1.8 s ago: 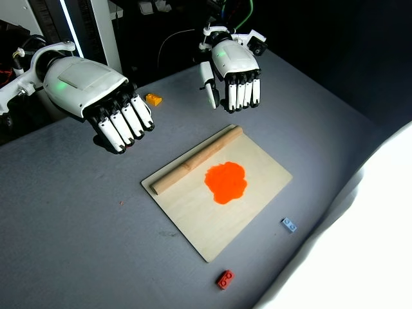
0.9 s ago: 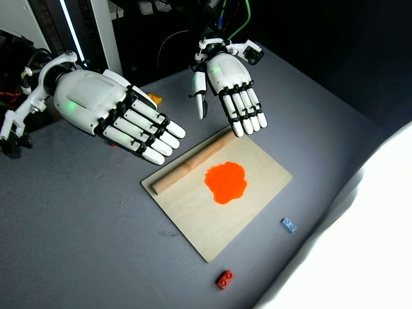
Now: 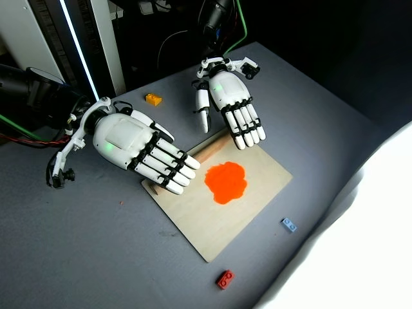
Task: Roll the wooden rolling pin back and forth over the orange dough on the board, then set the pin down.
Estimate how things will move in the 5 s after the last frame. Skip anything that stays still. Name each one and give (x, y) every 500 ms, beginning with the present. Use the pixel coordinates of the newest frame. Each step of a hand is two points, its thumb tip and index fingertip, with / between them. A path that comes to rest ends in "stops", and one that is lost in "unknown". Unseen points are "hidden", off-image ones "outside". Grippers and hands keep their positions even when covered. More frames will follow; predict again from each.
wooden rolling pin: (198, 160) (198, 160) (198, 160) (198, 160) (200, 160) (203, 162) (206, 164) (208, 167) (211, 169) (213, 171) (216, 174)
left robot hand: (173, 140)/(199, 166) (177, 145)/(201, 170) (179, 150)/(203, 175) (183, 154)/(206, 180) (188, 157)/(211, 183) (190, 160)/(213, 187) (192, 163)/(215, 191) (194, 167)/(217, 195) (197, 170)/(220, 200) (199, 173)/(221, 204) (202, 176)/(224, 207)
right robot hand: (206, 132)/(242, 148) (206, 134)/(242, 150) (207, 137)/(243, 152) (208, 139)/(244, 155) (210, 141)/(245, 157) (214, 144)/(248, 161) (218, 147)/(251, 164) (220, 150)/(253, 167) (222, 152)/(255, 169) (223, 154)/(257, 173) (226, 157)/(260, 175)

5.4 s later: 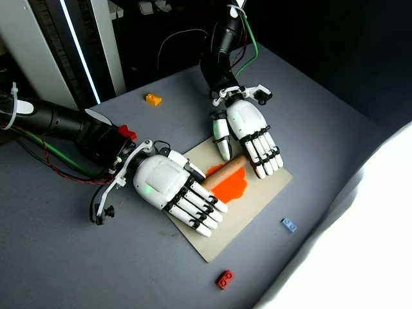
wooden rolling pin: (219, 176) (221, 178) (223, 182) (225, 186) (227, 189) (230, 191) (233, 194) (235, 196) (236, 198) stops
left robot hand: (205, 178)/(227, 210) (207, 179)/(229, 212) (210, 183)/(230, 217) (213, 185)/(234, 220) (215, 189)/(235, 225) (218, 191)/(237, 229) (220, 194)/(240, 232) stops
right robot hand: (228, 160)/(263, 178) (231, 164)/(267, 182) (232, 167)/(268, 185) (234, 170)/(270, 188) (236, 173)/(273, 192) (238, 176)/(275, 195) (241, 178)/(278, 197) (243, 181)/(281, 200) (245, 183)/(284, 202) stops

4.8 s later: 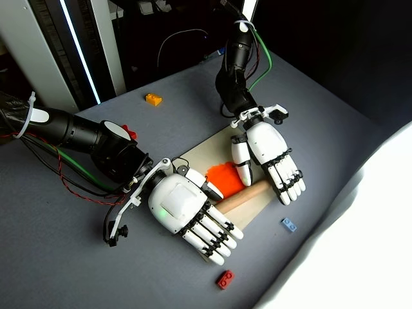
wooden rolling pin: (238, 199) (236, 199) (235, 197) (232, 195) (227, 191) (225, 190) (223, 189) (222, 189) (216, 182) (210, 176) (207, 172)
left robot hand: (223, 198)/(242, 237) (222, 192)/(243, 230) (220, 188)/(240, 225) (219, 184)/(235, 219) (216, 179)/(231, 214) (214, 179)/(229, 214) (211, 179)/(226, 214) (208, 176)/(224, 211) (207, 175)/(223, 208) (203, 172)/(220, 206) (200, 171)/(216, 204)
right robot hand: (248, 185)/(287, 204) (241, 186)/(279, 206) (241, 183)/(278, 204) (238, 179)/(270, 201) (234, 176)/(264, 199) (230, 172)/(259, 195) (228, 167)/(256, 191) (229, 161)/(258, 185) (226, 157)/(254, 180) (224, 155)/(253, 177) (222, 153)/(250, 175)

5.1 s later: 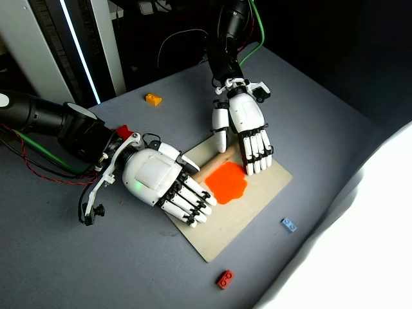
wooden rolling pin: (206, 171) (205, 171) (205, 171) (204, 170) (201, 168) (199, 165) stops
left robot hand: (199, 171)/(216, 203) (194, 168)/(212, 199) (192, 168)/(210, 199) (191, 166)/(209, 197) (189, 165)/(207, 196) (188, 164)/(206, 194) (187, 163)/(205, 193) (187, 163)/(205, 194) (188, 163)/(207, 194) (191, 163)/(210, 195) (194, 168)/(209, 200)
right robot hand: (222, 152)/(250, 174) (220, 148)/(246, 171) (218, 144)/(245, 168) (216, 142)/(243, 165) (212, 141)/(239, 163) (209, 139)/(236, 161) (206, 139)/(234, 160) (204, 139)/(231, 160) (203, 139)/(232, 161) (206, 138)/(237, 160) (206, 126)/(235, 150)

